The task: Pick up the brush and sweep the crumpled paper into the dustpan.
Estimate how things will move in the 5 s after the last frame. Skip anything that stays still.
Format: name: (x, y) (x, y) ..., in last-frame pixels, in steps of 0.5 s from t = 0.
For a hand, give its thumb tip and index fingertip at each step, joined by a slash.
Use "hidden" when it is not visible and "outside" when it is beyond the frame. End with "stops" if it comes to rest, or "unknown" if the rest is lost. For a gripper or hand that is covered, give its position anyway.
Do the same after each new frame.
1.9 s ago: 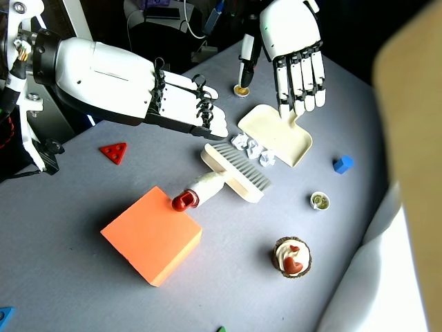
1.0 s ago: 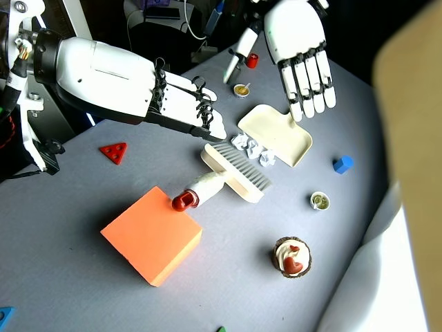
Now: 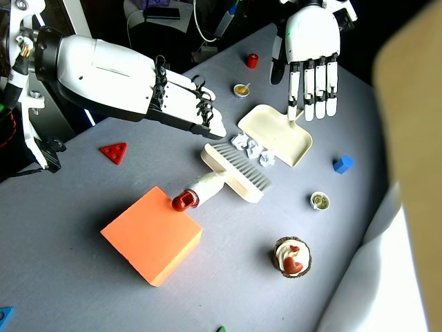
cream dustpan: (276, 135) (276, 135) (276, 135) (276, 135) (276, 135) (273, 132) (269, 129) (266, 126) (269, 136) (271, 140) (271, 145)
left robot hand: (163, 104)/(213, 98) (163, 104)/(213, 98) (163, 104)/(213, 99) (163, 104)/(214, 98) (167, 95)/(228, 87) (174, 93)/(233, 95) (181, 94)/(236, 109) (188, 95)/(238, 122) (174, 143)/(225, 151) (175, 153)/(221, 156) (181, 166)/(229, 160)
right robot hand: (275, 83)/(291, 120) (277, 90)/(299, 120) (280, 97)/(307, 120) (279, 98)/(307, 119) (271, 104)/(301, 124) (271, 105)/(297, 122) (273, 104)/(295, 118) (276, 104)/(293, 114) (285, 113)/(301, 124) (287, 118)/(303, 129) (287, 121)/(303, 131)

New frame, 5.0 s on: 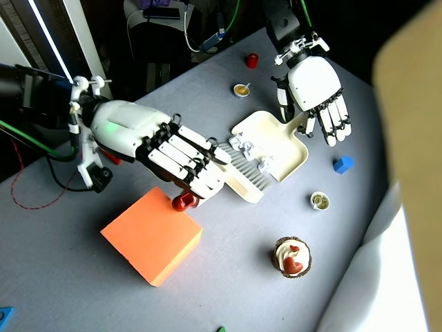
cream brush with red-tipped handle: (223, 177) (223, 177) (223, 177) (222, 176) (219, 170) (219, 165) (222, 162) (225, 159) (231, 154) (238, 148) (246, 143)
orange block: (152, 236) (152, 236) (152, 236) (151, 236) (146, 235) (144, 238) (147, 247) (150, 256) stops
left robot hand: (181, 166)/(229, 160) (184, 185)/(239, 172) (186, 201)/(246, 184) (192, 210)/(243, 192) (195, 214)/(230, 189) (201, 215)/(227, 187) (214, 210)/(239, 188) (227, 206)/(251, 188) (235, 194)/(258, 177) (241, 180)/(264, 163) (248, 171)/(267, 155)

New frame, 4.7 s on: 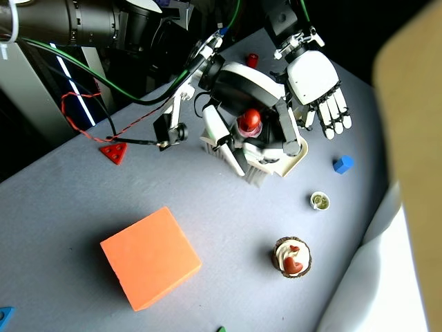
cream brush with red-tipped handle: (241, 146) (249, 141) (258, 137) (261, 133) (265, 130) (269, 127) (268, 120) (272, 105) (259, 116) (239, 141) (233, 149)
left robot hand: (244, 174)/(266, 158) (250, 169)/(267, 153) (256, 163)/(268, 147) (262, 160)/(273, 145) (269, 157)/(279, 142) (275, 154)/(285, 139) (269, 149)/(278, 133) (276, 139)/(283, 123) (261, 157)/(272, 141) (236, 186)/(252, 168) (224, 192)/(248, 183)
right robot hand: (287, 115)/(303, 125) (286, 114)/(301, 125) (284, 113)/(300, 124) (285, 114)/(301, 124) (286, 114)/(302, 124) (287, 114)/(303, 124) (287, 114)/(303, 124) (287, 114)/(304, 124) (286, 113)/(304, 122) (282, 115)/(307, 129) (280, 117)/(315, 138)

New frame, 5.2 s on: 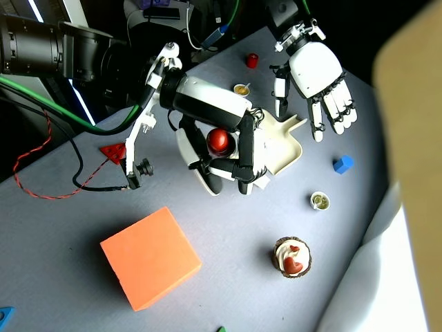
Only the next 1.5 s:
cream brush with red-tipped handle: (229, 151) (223, 165) (217, 179) (212, 190)
left robot hand: (216, 194)/(245, 191) (210, 185)/(261, 180) (205, 175)/(276, 169) (200, 168)/(289, 160)
right robot hand: (280, 118)/(318, 140) (280, 114)/(321, 139) (280, 111)/(324, 137) (280, 109)/(327, 136)

